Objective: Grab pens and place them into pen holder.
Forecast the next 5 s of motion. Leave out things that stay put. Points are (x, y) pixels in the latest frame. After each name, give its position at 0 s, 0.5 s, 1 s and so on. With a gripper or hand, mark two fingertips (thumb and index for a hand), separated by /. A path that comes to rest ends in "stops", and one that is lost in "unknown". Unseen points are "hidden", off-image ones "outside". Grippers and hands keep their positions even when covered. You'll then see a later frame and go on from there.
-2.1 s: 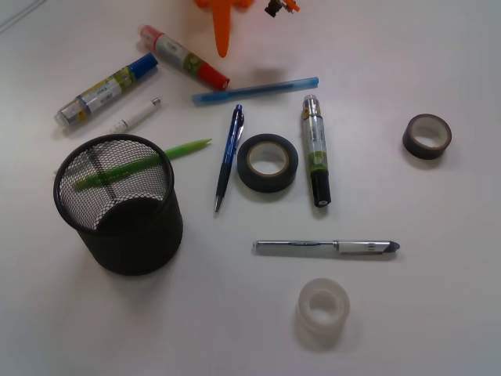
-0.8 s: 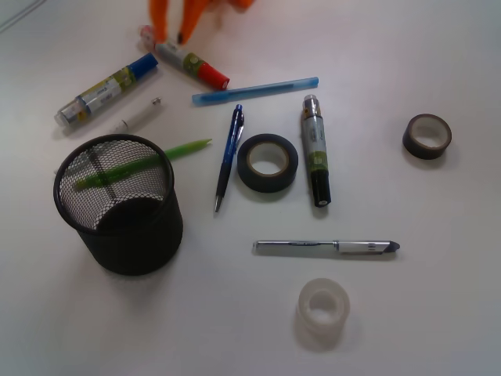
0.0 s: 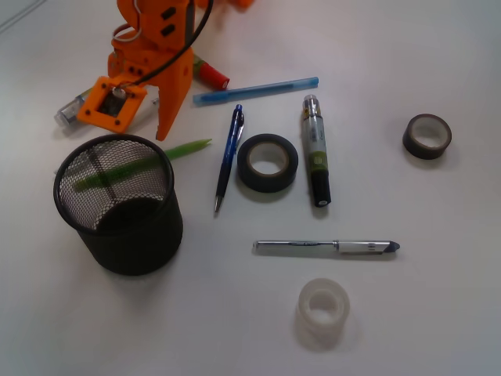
white pen: (107, 136) (107, 136) (106, 134) (98, 120) (76, 100) (65, 98) (91, 165) (112, 213) (111, 211) stops
gripper: (158, 142)/(130, 135) (136, 138)/(111, 128) (122, 157)/(117, 155) (81, 121)/(76, 119) (37, 45)/(29, 44) (72, 118)/(63, 117) (62, 163)/(15, 148) (66, 82)/(4, 59) (243, 64)/(207, 62) (291, 53)/(279, 68) (297, 75)/(289, 95)

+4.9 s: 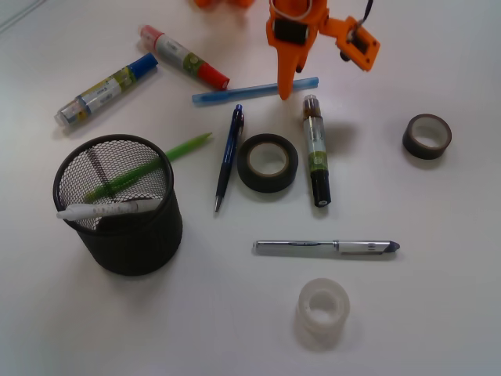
light blue pen: (256, 91) (256, 92) (240, 70) (200, 49) (91, 53) (89, 124) (87, 194) (87, 208) stops
red-capped marker: (184, 58) (184, 58) (189, 27) (171, 40) (172, 37) (172, 38) (172, 38) (151, 48) (139, 51) stops
blue-capped marker: (106, 91) (106, 91) (113, 104) (114, 101) (114, 101) (114, 101) (114, 101) (110, 117) (110, 121) stops
black-capped marker: (316, 150) (316, 150) (316, 150) (316, 150) (316, 150) (316, 150) (316, 150) (330, 146) (346, 147) (339, 145) (330, 142)
large black tape roll: (268, 163) (268, 163) (268, 163) (268, 163) (268, 163) (268, 163) (268, 163) (298, 74) (314, 51) stops
hand on the right: outside outside outside outside outside outside (250, 92)/(250, 146) (287, 41)/(294, 67) outside outside outside
gripper: (296, 72)/(288, 91) (293, 81)/(287, 94) (278, 82)/(277, 84) (229, 55)/(224, 55) outside (89, 104)/(82, 101) (88, 111)/(44, 98) (87, 52)/(46, 41) (137, 59)/(104, 52) (231, 106)/(203, 106) (244, 127)/(219, 129)

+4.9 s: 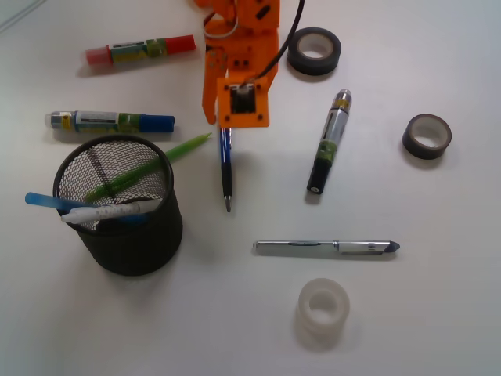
dark blue pen: (226, 157) (226, 157) (227, 151) (207, 89) (141, 21) (93, 60) (111, 138) (127, 203) stops
green pen: (146, 168) (146, 168) (146, 167) (146, 166) (146, 166) (146, 166) (146, 166) (146, 166) (146, 166) (146, 166) (167, 152)
red-capped marker: (139, 51) (139, 51) (139, 51) (139, 51) (139, 51) (139, 51) (139, 51) (141, 48) (146, 40) (151, 31) (153, 28)
blue-capped marker: (110, 121) (110, 121) (110, 121) (110, 121) (110, 121) (110, 121) (110, 121) (115, 113) (129, 92) (142, 72) (148, 63)
gripper: (248, 124)/(222, 126) (236, 140)/(211, 142) (233, 150)/(226, 151) (221, 104)/(213, 104) (129, 20)/(117, 17) (100, 80)/(90, 78) (111, 133)/(101, 131) (95, 136)/(59, 126) (122, 90)/(96, 83) (173, 110)/(152, 104) (192, 135)/(170, 130)

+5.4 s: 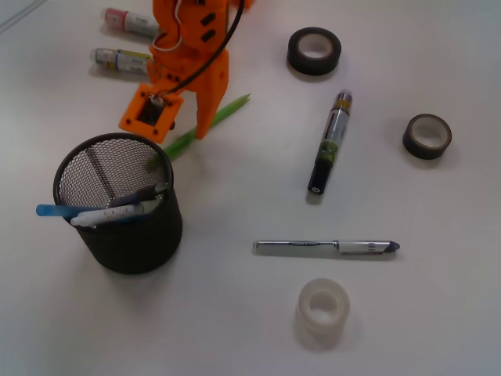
light blue pen: (93, 214) (93, 214) (93, 214) (93, 214) (93, 214) (90, 208) (87, 204) stops
dark blue pen: (128, 200) (128, 200) (128, 200) (128, 200) (128, 200) (133, 195) (136, 192) stops
green pen: (196, 132) (200, 137) (204, 99) (147, 112) (91, 124) (82, 187) (88, 219) stops
silver pen: (326, 247) (326, 247) (326, 247) (326, 247) (326, 247) (326, 247) (326, 247) (326, 247) (326, 247) (326, 247) (307, 249)
gripper: (198, 140)/(177, 135) (200, 145)/(195, 144) (198, 109)/(193, 107) (113, 62)/(105, 61) (92, 129)/(82, 126) (82, 163)/(58, 155) (152, 131)/(112, 115) (333, 179)/(322, 184) (332, 225)/(329, 240) (320, 223)/(317, 240) (301, 183)/(292, 195)

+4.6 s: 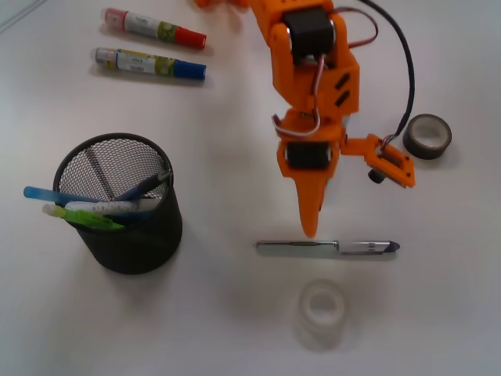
silver pen: (326, 247) (302, 249) (279, 252) (240, 176) (223, 144) (223, 144) (233, 137) (225, 122) (149, 75) (98, 86) (86, 137)
hand on the left: outside outside (186, 181)/(242, 211) (144, 80)/(188, 115) outside outside outside outside outside outside outside
gripper: (318, 217)/(314, 234) (295, 174)/(285, 185) (280, 139)/(269, 147) (282, 139)/(272, 147) (254, 124)/(237, 135) (250, 132)/(227, 134) (249, 148)/(241, 148) (247, 106)/(241, 106) (193, 73)/(184, 73) (96, 123)/(86, 120) (93, 144)/(60, 135)

